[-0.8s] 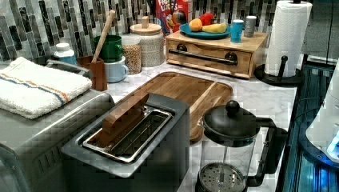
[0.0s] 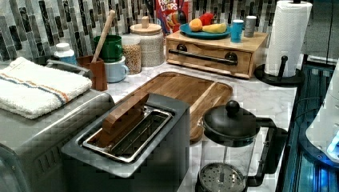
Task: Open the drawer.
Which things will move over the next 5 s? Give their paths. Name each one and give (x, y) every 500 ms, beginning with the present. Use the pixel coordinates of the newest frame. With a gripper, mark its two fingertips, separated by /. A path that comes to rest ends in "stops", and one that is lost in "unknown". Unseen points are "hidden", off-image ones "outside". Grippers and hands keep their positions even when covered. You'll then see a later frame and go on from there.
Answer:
black robot gripper: (150, 15)/(180, 13) (156, 25)/(180, 18) (173, 35)/(186, 23) (173, 34)/(182, 23) (180, 35)/(188, 25) (181, 43)/(189, 34) (182, 56)/(189, 47) (181, 62)/(189, 52) (182, 64)/(190, 53) (186, 66)/(196, 55) (187, 67)/(199, 56)

